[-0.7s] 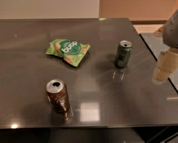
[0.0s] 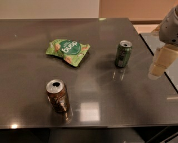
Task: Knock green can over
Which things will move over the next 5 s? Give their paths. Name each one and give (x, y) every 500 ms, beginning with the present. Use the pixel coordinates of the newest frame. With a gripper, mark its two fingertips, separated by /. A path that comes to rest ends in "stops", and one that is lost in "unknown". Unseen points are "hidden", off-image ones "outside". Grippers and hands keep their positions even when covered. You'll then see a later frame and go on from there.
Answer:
robot gripper: (152, 77)/(152, 34) (143, 67)/(144, 37) (135, 62)/(137, 41) (127, 59)/(131, 44) (122, 60)/(126, 45) (119, 60)/(123, 47) (119, 56)/(122, 47) (119, 53)/(121, 47) (120, 52)/(121, 46) (120, 54)/(121, 47) (121, 56)/(122, 49)

